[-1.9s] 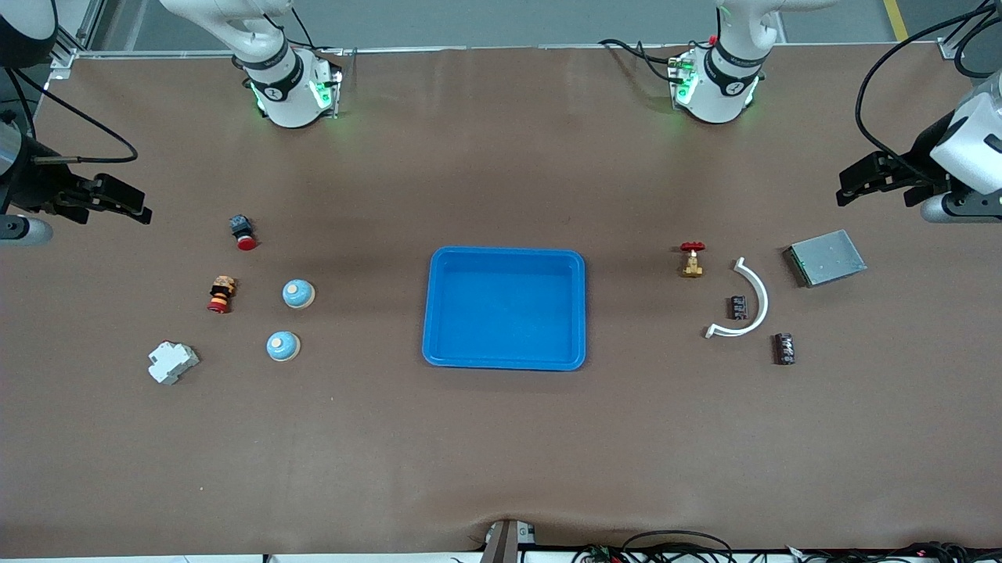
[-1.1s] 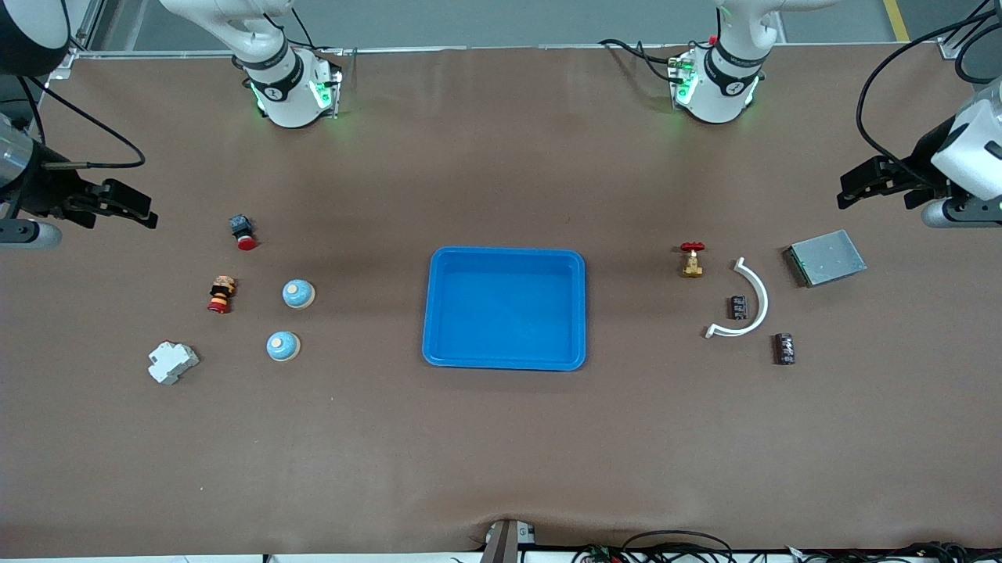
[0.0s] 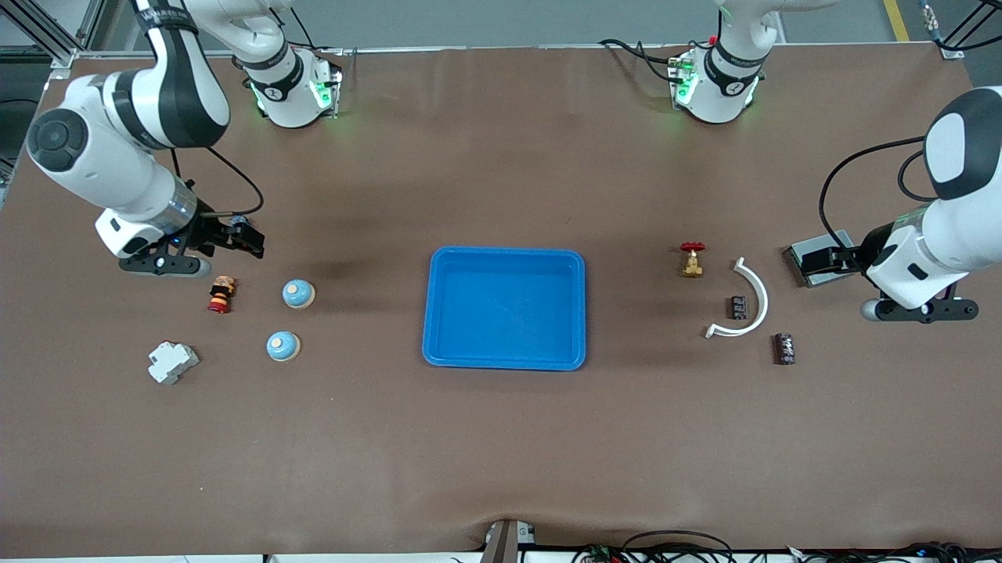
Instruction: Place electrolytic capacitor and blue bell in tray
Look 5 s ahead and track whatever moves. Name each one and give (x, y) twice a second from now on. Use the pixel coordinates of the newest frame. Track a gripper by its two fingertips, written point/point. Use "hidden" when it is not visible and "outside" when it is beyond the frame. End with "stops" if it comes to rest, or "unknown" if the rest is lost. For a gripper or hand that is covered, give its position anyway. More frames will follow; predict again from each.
blue bell: (297, 292) (297, 292) (297, 292) (297, 292) (297, 292) (297, 292) (299, 293) (324, 292) (376, 282) (432, 281) (465, 285)
robot's left gripper: (805, 272)/(859, 271) (807, 323)/(856, 317) (787, 357)/(831, 346) (778, 360)/(823, 353) (770, 355)/(813, 348) (763, 349)/(806, 343) (758, 349)/(800, 343) (760, 351)/(800, 345) (768, 352)/(785, 349) (774, 356)/(788, 352) (782, 360)/(796, 354)
robot's right gripper: (214, 253)/(260, 254) (240, 275)/(282, 278) (259, 291)/(299, 292) (275, 296)/(313, 298) (281, 296)/(319, 298) (282, 295)/(319, 298) (289, 297)/(315, 299) (308, 291)/(336, 295) (363, 279)/(391, 287) (426, 271)/(452, 283) (456, 280)/(480, 293)

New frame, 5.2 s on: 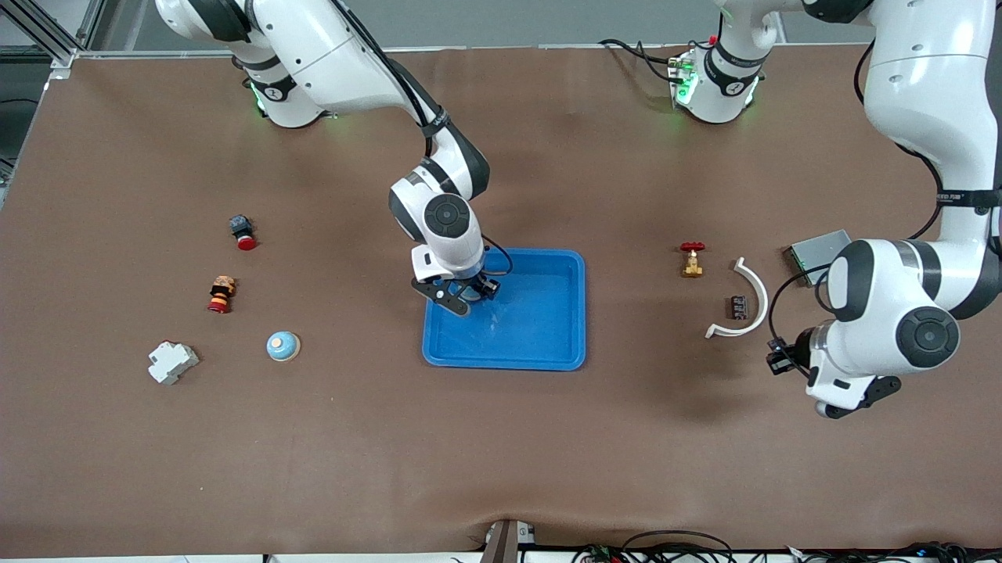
black electrolytic capacitor: (781, 358) (712, 350) (619, 325) (583, 316) (568, 316) hidden hidden hidden hidden (559, 275) (559, 275)
robot's left gripper: (773, 359)/(787, 352) (706, 348)/(720, 339) (622, 321)/(635, 310) (585, 310)/(596, 298) (556, 309)/(566, 297) (543, 289)/(552, 278) (551, 283)/(560, 272) (549, 285)/(561, 271) (544, 295)/(571, 266) (570, 293)/(607, 271) (629, 315)/(672, 300)
robot's right gripper: (461, 281)/(484, 294) (460, 281)/(484, 295) (457, 279)/(491, 298) (419, 295)/(460, 311) (342, 324)/(387, 332) (279, 342)/(324, 343) (253, 352)/(296, 349) (248, 353)/(291, 349) (251, 349)/(293, 345) (257, 347)/(297, 343) (263, 348)/(297, 345)

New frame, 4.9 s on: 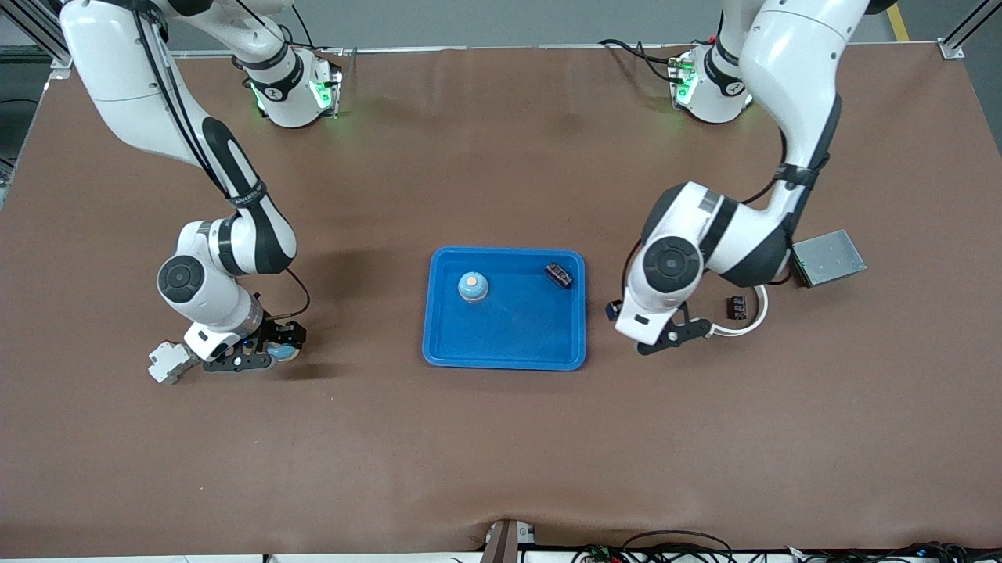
blue bell: (282, 346) (288, 349) (313, 349) (389, 330) (428, 315) (447, 315) (457, 321) (465, 325) stops
black electrolytic capacitor: (737, 306) hidden (737, 306) hidden hidden hidden hidden hidden hidden (712, 311) (696, 315)
robot's left gripper: (622, 312)/(664, 296) (694, 330)/(740, 320) (727, 328)/(772, 325) (712, 318)/(756, 317) (716, 311)/(758, 309) (714, 308)/(755, 306) (710, 307)/(751, 306) (709, 310)/(743, 309) (717, 312)/(732, 311) (712, 318)/(726, 317) (710, 321)/(726, 317)
robot's right gripper: (260, 348)/(298, 344) (272, 350)/(299, 349) (301, 345)/(329, 348) (381, 323)/(408, 331) (421, 304)/(446, 316) (440, 303)/(464, 316) (449, 308)/(473, 321) (455, 316)/(478, 329) stops

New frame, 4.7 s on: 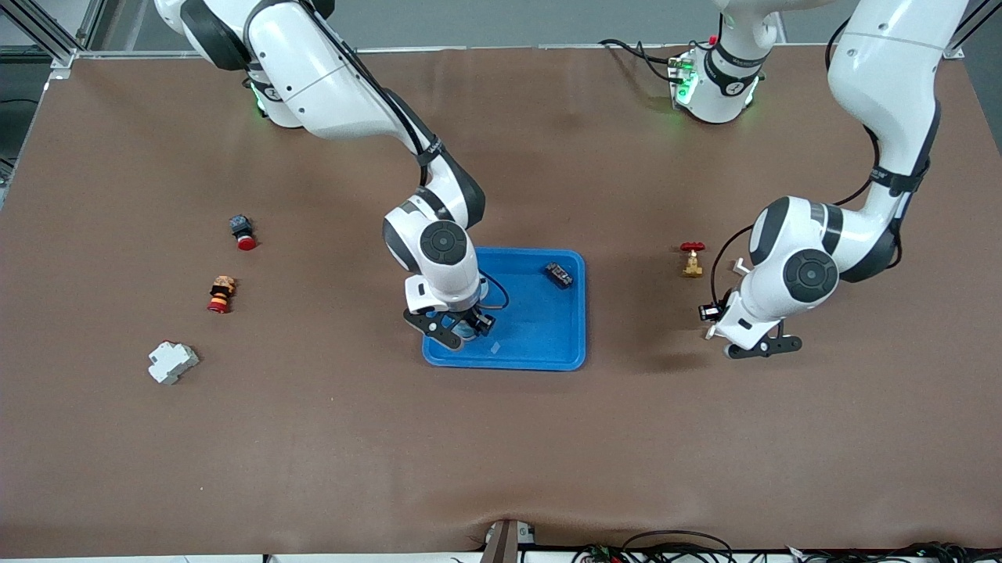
black electrolytic capacitor: (712, 311) (683, 319) (642, 326) (596, 333) (573, 339) (553, 335) (554, 336) (551, 333) hidden (561, 316) (561, 316)
robot's left gripper: (711, 318)/(727, 315) (690, 322)/(706, 316) (646, 329)/(660, 320) (597, 330)/(610, 320) (569, 338)/(579, 326) (550, 334)/(560, 323) (553, 335)/(562, 323) (550, 333)/(559, 322) (546, 334)/(559, 319) (546, 346)/(572, 315) (593, 334)/(628, 304)
robot's right gripper: (455, 317)/(478, 331) (448, 314)/(483, 334) (448, 315)/(483, 335) (426, 325)/(464, 344) (379, 343)/(423, 358) (328, 340)/(378, 351) (258, 330)/(313, 335) (173, 317)/(231, 319) (101, 295)/(162, 295) (62, 263)/(126, 264) (41, 240)/(105, 244)

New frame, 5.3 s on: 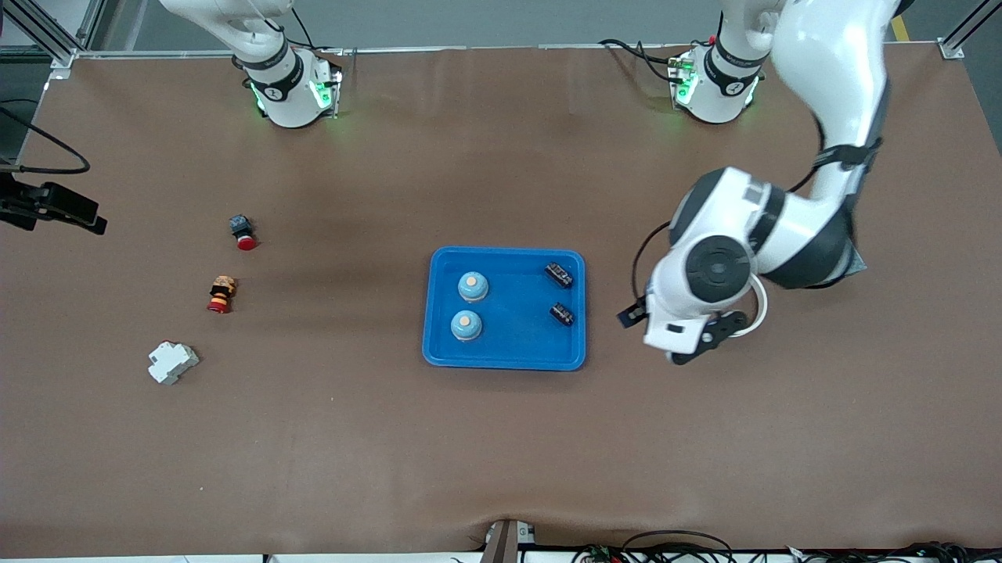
robot's left gripper: (636, 313)/(678, 287) (777, 282)/(831, 266) (857, 255)/(915, 245) (843, 253)/(901, 244) (839, 248)/(896, 241) (856, 244)/(923, 244) (869, 248)/(936, 247) (874, 249)/(940, 247) (854, 253)/(919, 253) stops
robot's right gripper: (38, 224)/(103, 228) (43, 214)/(107, 217) (55, 214)/(117, 216) (59, 217)/(120, 218) stops

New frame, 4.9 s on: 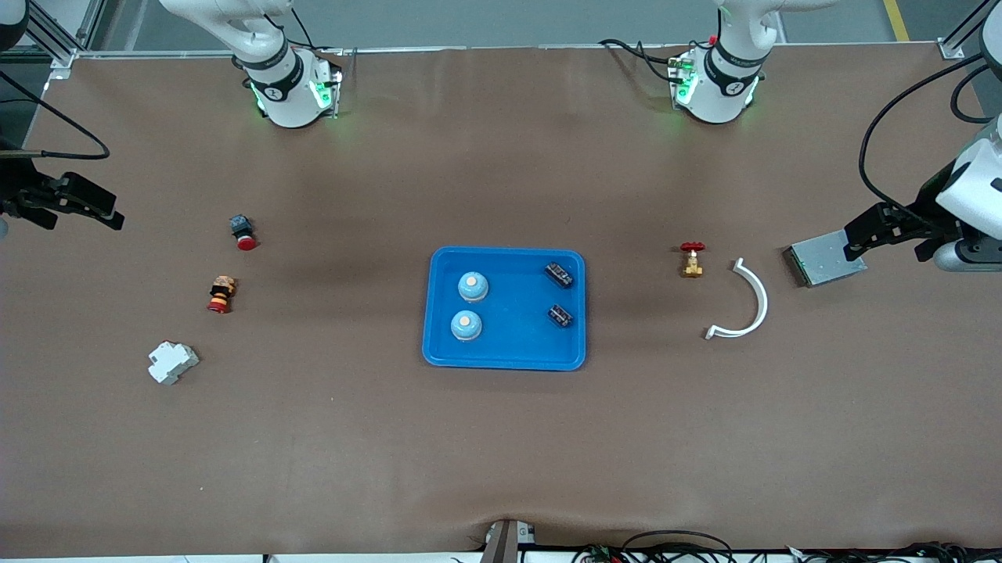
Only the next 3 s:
robot's left gripper: (849, 257)/(914, 257) (853, 259)/(918, 258) (849, 257)/(914, 256) (853, 209)/(921, 206) (856, 205)/(924, 204) (855, 206)/(923, 205) (851, 213)/(918, 212)

